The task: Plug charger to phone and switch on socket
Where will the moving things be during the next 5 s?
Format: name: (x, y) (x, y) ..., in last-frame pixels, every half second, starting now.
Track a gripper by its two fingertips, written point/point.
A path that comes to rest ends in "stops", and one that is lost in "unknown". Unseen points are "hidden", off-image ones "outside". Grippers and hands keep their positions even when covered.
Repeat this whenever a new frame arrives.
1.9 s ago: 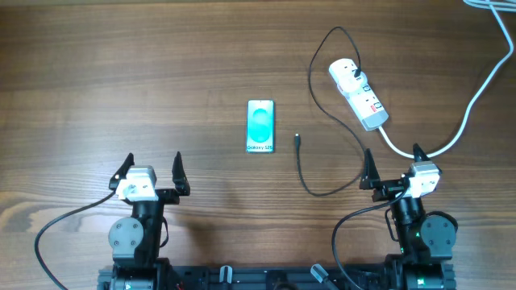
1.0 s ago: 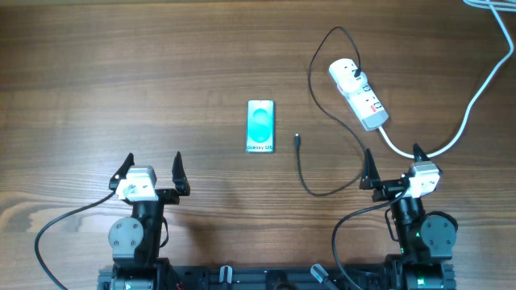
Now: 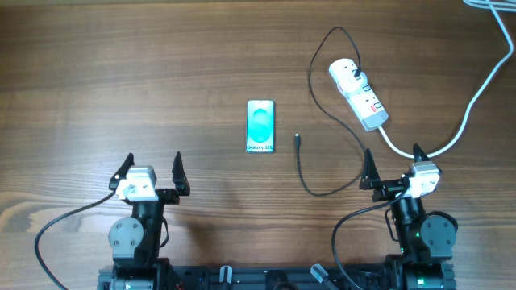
robot's left gripper: (133, 154)/(177, 153) (133, 154)/(177, 153) (133, 154)/(177, 153) (133, 154)/(177, 153) (160, 142)/(202, 159) (152, 105)/(198, 129) (252, 90)/(280, 89) (221, 104)/(262, 94) (238, 100)/(278, 94) (246, 92)/(284, 86) (263, 99)/(300, 92)

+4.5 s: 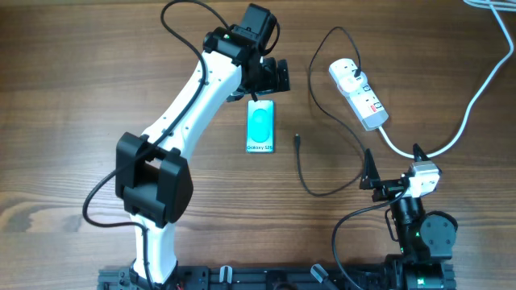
robot's left gripper: (246, 92)/(284, 86) (263, 99)/(300, 92) (262, 108)/(298, 104) (244, 115)/(280, 112) (244, 124)/(280, 124) (247, 124)/(282, 124) (246, 127)/(281, 127) (246, 125)/(281, 125) (246, 125)/(281, 125) (245, 128)/(280, 128) (244, 130)/(279, 130)

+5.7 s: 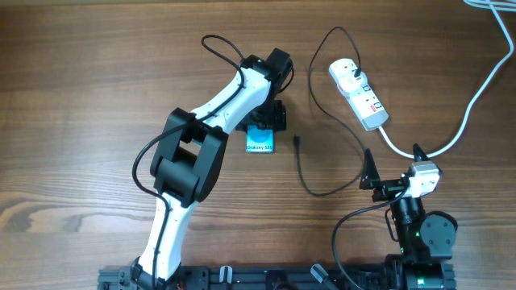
Galaxy phone with blue screen: (260, 126) (261, 126) (254, 126) (250, 127) (251, 129) (245, 130) (242, 130) (242, 130) (243, 130) (249, 132) (249, 132)
robot's left gripper: (248, 130)/(275, 131) (249, 130)/(274, 130) (243, 129)/(268, 129) (236, 123)/(263, 121) (239, 138)/(266, 137) (232, 129)/(267, 128) (226, 121)/(261, 122) (226, 126)/(260, 129) (232, 134)/(258, 134) (232, 134)/(268, 133) (233, 132)/(268, 124)

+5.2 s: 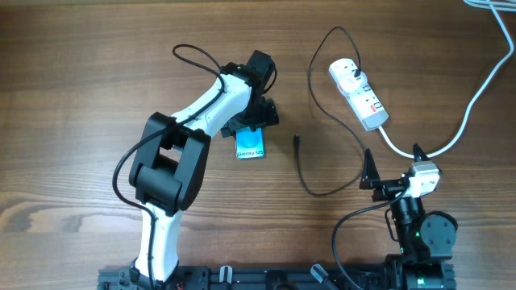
robot's left gripper: (233, 132)/(268, 124) (233, 132)/(268, 124) (233, 133)/(268, 125) (231, 133)/(265, 125) (231, 134)/(265, 128) (231, 134)/(266, 129) (231, 135)/(266, 130) (232, 135)/(265, 130) (235, 135)/(262, 131) stops

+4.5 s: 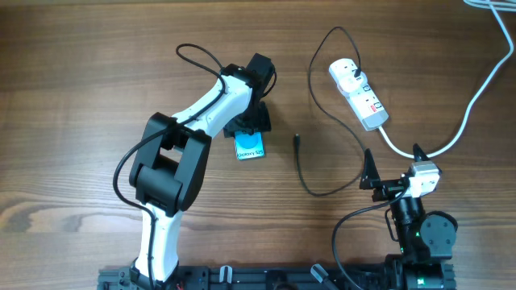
Galaxy phone with blue screen: (248, 132) (246, 130) (245, 133) (244, 136) (242, 132) (241, 129) (240, 119) (240, 102) (241, 88) (244, 87) (248, 87)
robot's left gripper: (236, 135)/(261, 131) (233, 135)/(258, 131) (232, 140)/(258, 136) (229, 140)/(260, 136) (231, 141)/(254, 137) (227, 141)/(251, 137) (247, 130)/(265, 114) (242, 101)/(243, 75) (241, 99)/(240, 72) (241, 103)/(242, 75) (250, 103)/(253, 75)
robot's right gripper: (368, 150)/(413, 145) (368, 150)/(413, 145) (368, 150)/(413, 145) (368, 150)/(413, 145) (368, 150)/(413, 145) (368, 150)/(413, 145) (368, 150)/(413, 145) (370, 148)/(415, 142) (370, 162)/(374, 148) (345, 137)/(385, 132) (233, 115)/(282, 104)

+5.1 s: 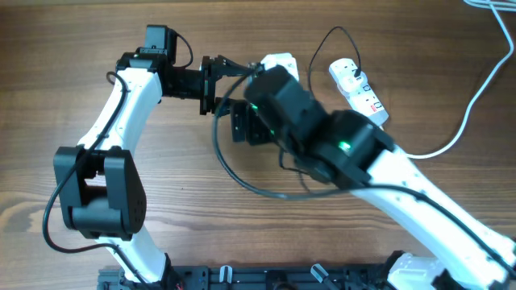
Galaxy phone with blue screen: (248, 87) hidden hidden hidden (248, 81) (250, 82) (242, 83) (233, 85) (219, 93) (201, 105) (194, 110)
robot's left gripper: (251, 102)/(253, 75) (251, 99)/(253, 72) (251, 99)/(253, 72) (251, 99)/(253, 72) (250, 95)/(253, 63) (251, 87)/(252, 74) (250, 81)/(250, 79) (248, 78)/(248, 77) (211, 96)/(212, 96) (193, 109)/(194, 108) (193, 109)/(194, 109)
robot's right gripper: (234, 109)/(279, 102) (238, 97)/(263, 96) (243, 90)/(259, 90) (253, 90)/(255, 90) (253, 89)/(254, 90) (254, 88)/(254, 89) (245, 88)/(245, 89) (240, 62)/(269, 97) (312, 102)/(346, 110) (296, 146)/(311, 146) (295, 150)/(307, 151)

